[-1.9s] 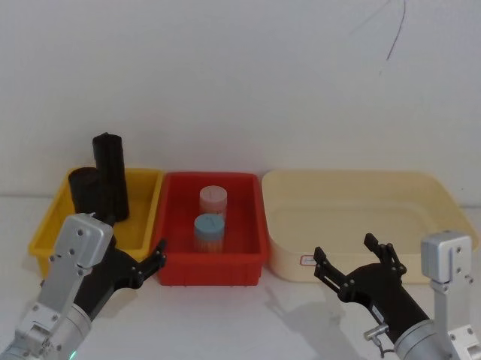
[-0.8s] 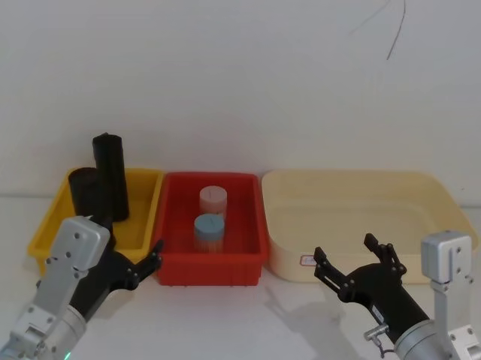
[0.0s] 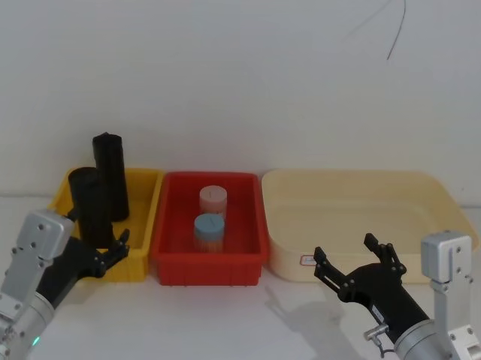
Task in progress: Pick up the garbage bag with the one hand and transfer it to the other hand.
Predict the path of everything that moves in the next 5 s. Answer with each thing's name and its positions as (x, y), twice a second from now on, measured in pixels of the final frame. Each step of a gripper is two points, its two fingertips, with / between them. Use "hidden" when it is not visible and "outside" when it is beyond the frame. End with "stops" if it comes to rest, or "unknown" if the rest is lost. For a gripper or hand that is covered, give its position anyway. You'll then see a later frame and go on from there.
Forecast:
black garbage bag roll: (92, 209) (92, 209) (92, 209) (92, 209) (92, 209) (92, 209) (93, 207) (94, 202) (114, 193) (155, 186) (204, 179)
left gripper: (74, 214)/(125, 234) (67, 206)/(116, 227) (59, 204)/(108, 224) (57, 198)/(105, 218) (63, 192)/(110, 211) (70, 186)/(113, 204) (75, 183)/(107, 196) (77, 175)/(107, 188) (96, 164)/(126, 177) (136, 153)/(166, 166) (187, 144)/(215, 161)

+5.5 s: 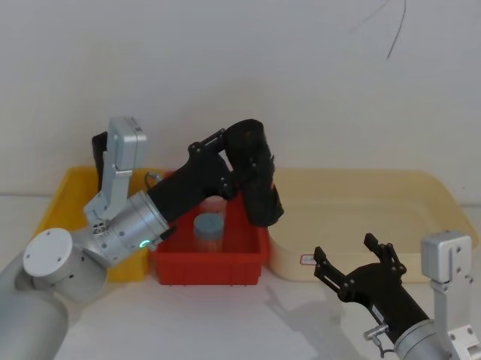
black garbage bag roll: (254, 173) (261, 173) (268, 172) (270, 172) (270, 172) (269, 172) (268, 173) (268, 173) (267, 170) (281, 160) (325, 146)
left gripper: (238, 135)/(265, 156) (244, 134)/(271, 155) (250, 132)/(278, 154) (252, 132)/(279, 154) (252, 132)/(279, 154) (252, 132)/(279, 154) (252, 132)/(279, 154) (252, 132)/(279, 154) (251, 131)/(280, 154) (250, 124)/(283, 154) (251, 124)/(283, 154)
right gripper: (319, 253)/(370, 240) (315, 250)/(366, 235) (311, 247)/(362, 230) (282, 237)/(332, 211) (260, 232)/(306, 198) (253, 226)/(295, 190) (252, 216)/(290, 185) (253, 204)/(286, 182) (255, 198)/(281, 179) (268, 187)/(294, 171) (310, 165)/(338, 157)

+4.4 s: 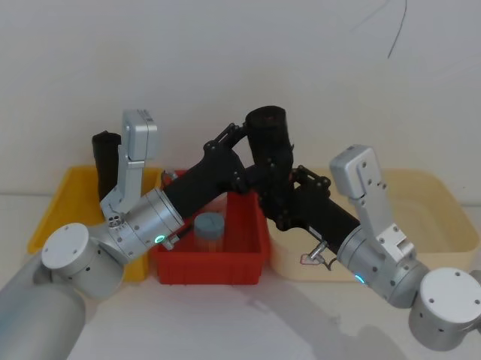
black garbage bag roll: (272, 163) (317, 148) (362, 210) (385, 233) (389, 235) stops
left gripper: (250, 124)/(283, 154) (251, 124)/(283, 154) (251, 124)/(283, 154) (251, 124)/(283, 154) (227, 118)/(261, 146) (184, 113)/(222, 139) (121, 121)/(166, 143) (58, 144)/(108, 161) (14, 160)/(67, 173) (1, 166)/(53, 178) (0, 170)/(50, 180)
right gripper: (260, 191)/(286, 173) (301, 169)/(329, 160) (340, 165)/(378, 154) (352, 163)/(397, 151) (336, 157)/(381, 144) (307, 157)/(351, 141) (263, 175)/(303, 153) (216, 204)/(252, 177) (185, 223)/(219, 193) (183, 219)/(218, 194) (195, 210)/(231, 187)

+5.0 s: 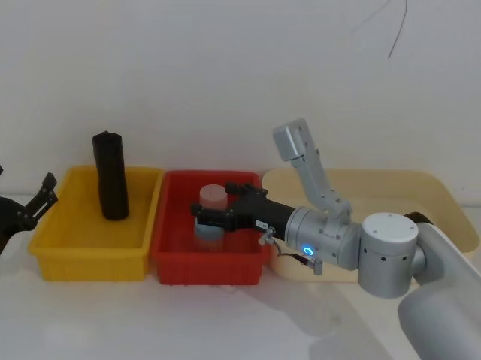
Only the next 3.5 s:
toothpick jar with blue lid: (209, 235) (209, 235) (209, 234) (210, 233) (210, 232) (213, 211) (234, 190) (281, 176)
right gripper: (195, 210)/(231, 187) (199, 222)/(229, 193) (200, 229)/(229, 199) (201, 235)/(228, 205) (201, 233)/(223, 211) (205, 209)/(226, 187) (227, 185)/(250, 164) (275, 170)/(301, 154)

